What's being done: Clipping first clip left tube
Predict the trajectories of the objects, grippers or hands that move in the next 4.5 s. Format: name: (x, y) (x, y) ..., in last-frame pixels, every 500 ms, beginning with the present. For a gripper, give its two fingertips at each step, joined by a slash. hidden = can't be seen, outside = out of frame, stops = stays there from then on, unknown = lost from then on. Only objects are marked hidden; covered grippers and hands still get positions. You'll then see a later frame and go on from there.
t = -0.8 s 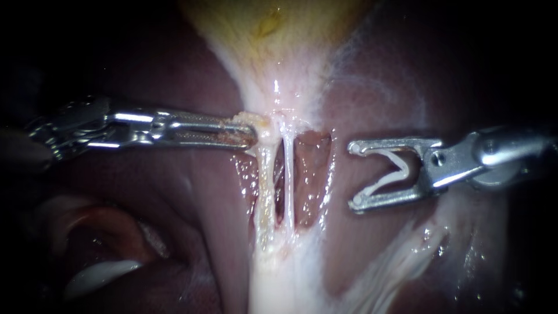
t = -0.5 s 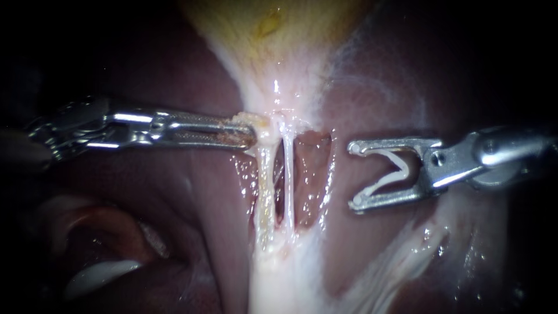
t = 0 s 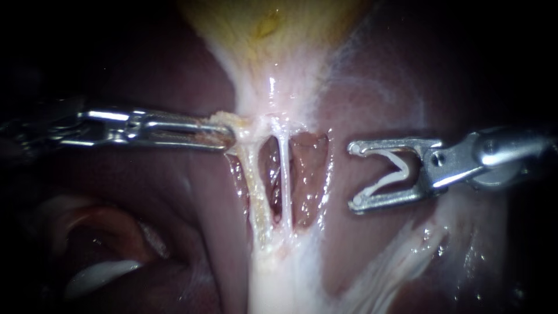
white surgical clip: (384, 174) (383, 174) (363, 174) (316, 185) (284, 194) (262, 201) (248, 211) (239, 216) (235, 219) (228, 218)
yellowish tube (cystic duct): (256, 190) (238, 183) (235, 182) (238, 184) (238, 185) (238, 185) (236, 185) (234, 185) (232, 185) (228, 185)
left gripper: (236, 134)/(234, 144) (216, 118)/(213, 129) (212, 116)/(210, 127) (215, 119)/(212, 130) (216, 120)/(213, 131) stops
right gripper: (350, 147)/(350, 208) (349, 147)/(350, 207) (328, 148)/(329, 207) (284, 159)/(282, 216) (257, 169)/(254, 223) (238, 178)/(235, 229) (221, 192)/(221, 242) (210, 197)/(210, 245) (208, 203)/(205, 244) (202, 217)/(200, 229)

